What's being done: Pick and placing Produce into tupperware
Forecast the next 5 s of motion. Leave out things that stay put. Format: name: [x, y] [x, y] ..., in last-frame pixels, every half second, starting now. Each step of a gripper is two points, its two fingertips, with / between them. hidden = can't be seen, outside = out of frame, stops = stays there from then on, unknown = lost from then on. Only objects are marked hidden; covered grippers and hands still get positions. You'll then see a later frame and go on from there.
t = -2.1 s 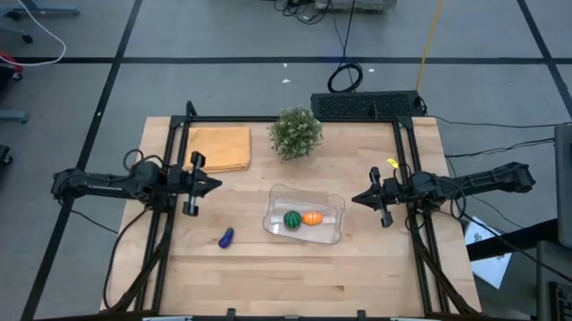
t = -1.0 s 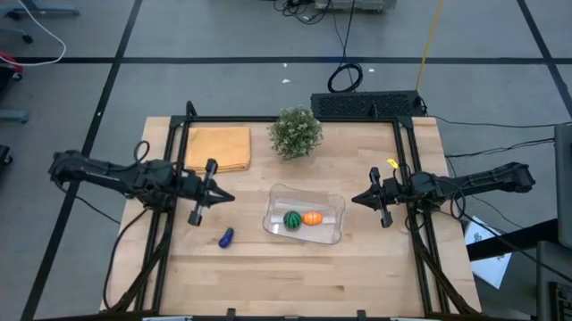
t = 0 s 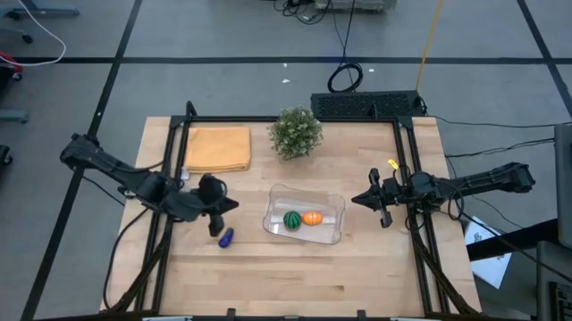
robot's left gripper: [239, 204]/[240, 205] [238, 218]/[238, 219] [228, 238]/[229, 239] [225, 237]/[226, 240] [222, 232]/[231, 242] [223, 228]/[233, 240] [223, 230]/[233, 241] [222, 230]/[233, 241] [224, 233]/[234, 243] stops

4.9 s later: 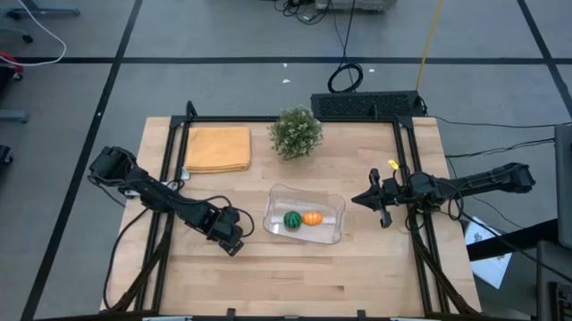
purple toy eggplant: hidden hidden hidden hidden hidden [237, 194] [235, 182] [231, 170] [227, 172] [224, 177] [221, 183]
robot's left gripper: [223, 235]/[233, 246] [224, 235]/[231, 242] [231, 235]/[235, 242] [231, 225]/[235, 233] [240, 208]/[242, 217] [236, 195]/[239, 205] [236, 182]/[237, 192] [235, 169]/[236, 179] [228, 162]/[228, 173] [221, 157]/[221, 169] [228, 179]/[226, 191]

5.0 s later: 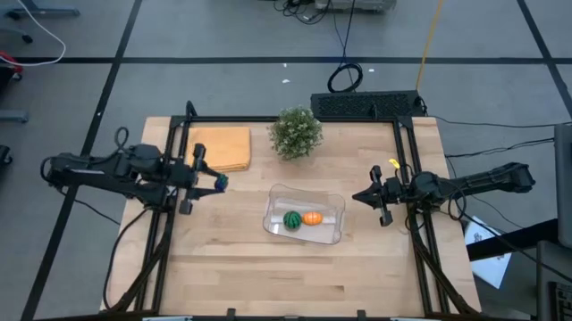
purple toy eggplant: [221, 183] [230, 190] [227, 187] [232, 187] [237, 187] [244, 188] [261, 191] [279, 194] [287, 196] [295, 197] [304, 195]
robot's left gripper: [228, 179]/[226, 191] [236, 187]/[233, 198] [232, 185]/[230, 195] [234, 186]/[232, 195] [236, 182]/[235, 191] [249, 187]/[247, 196] [266, 190]/[264, 200] [283, 194]/[281, 204] [294, 199]/[291, 208] [298, 196]/[295, 205] [304, 191]/[300, 201]

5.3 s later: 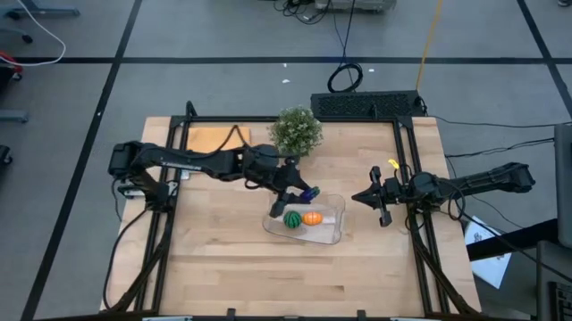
purple toy eggplant: [309, 193] [312, 202] [314, 211] [316, 218] [316, 218] [316, 218] [317, 224] [317, 229] stops
robot's left gripper: [313, 193]/[310, 202] [324, 205]/[321, 214] [320, 212]/[317, 221] [317, 215]/[314, 224] [318, 215]/[316, 224] [317, 217]/[315, 226] [318, 223]/[315, 231] [318, 226]/[316, 234] stops

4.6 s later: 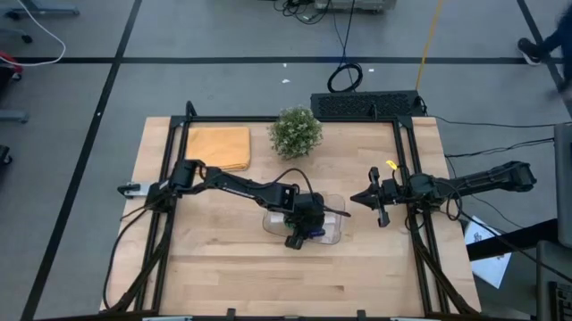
purple toy eggplant: [315, 233] [315, 233] [315, 233] [315, 234] [317, 243] stops
clear plastic container: [304, 214] [304, 214] [304, 215] [308, 219] [315, 229] [318, 233] stops
green toy watermelon: [292, 219] [292, 219] [292, 219] hidden hidden [313, 224] [314, 224] [315, 222] [312, 224] stops
robot's left gripper: [316, 230]/[313, 239] [317, 230]/[314, 238] [317, 230]/[314, 238] [316, 230]/[312, 238] [318, 227]/[314, 239] [323, 225]/[317, 238] [325, 217]/[320, 230] [323, 202]/[319, 216] [315, 187]/[313, 202] [319, 182]/[317, 197] [307, 182]/[306, 197]

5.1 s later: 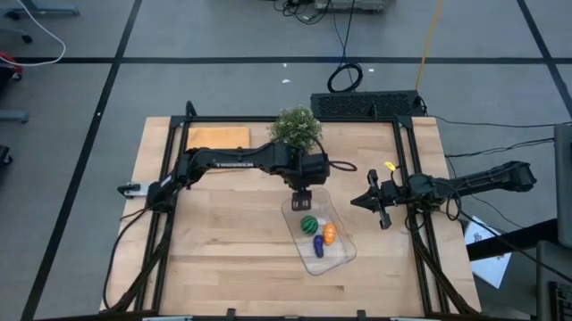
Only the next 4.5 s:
robot's left gripper: [307, 181]/[307, 195] [300, 184]/[303, 201] [301, 182]/[304, 199] [301, 184]/[304, 201] [295, 185]/[298, 204] [292, 189]/[295, 206] [290, 191]/[293, 207] [292, 196]/[293, 201] [291, 199]/[291, 200] [291, 196]/[291, 196]

